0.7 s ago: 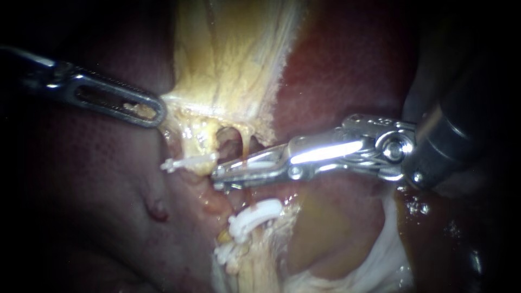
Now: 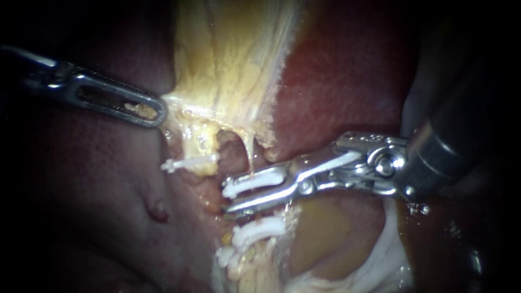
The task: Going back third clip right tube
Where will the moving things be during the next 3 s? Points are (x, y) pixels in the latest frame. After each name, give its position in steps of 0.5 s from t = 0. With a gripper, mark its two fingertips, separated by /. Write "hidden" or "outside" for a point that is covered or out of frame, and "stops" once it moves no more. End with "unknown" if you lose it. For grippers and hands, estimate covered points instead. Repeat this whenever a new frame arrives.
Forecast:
white surgical clip: (253, 181) (253, 172) (252, 162) (248, 161) (252, 161) (264, 160) (273, 160)
yellowish gallbladder: (230, 70) (230, 68) (230, 67) (230, 67) (234, 66) (243, 67) (251, 69)
left gripper: (164, 115)/(162, 118) (164, 114)/(162, 118) (164, 114)/(162, 117) (164, 114)/(161, 117) (170, 115)/(167, 118) (195, 123)/(192, 127) (221, 133)/(217, 137)
right gripper: (224, 184)/(223, 214) (230, 168)/(227, 204) (237, 152)/(230, 194) (277, 142)/(275, 191) (308, 137)/(308, 189) (315, 141)/(317, 195) (316, 142)/(318, 196)

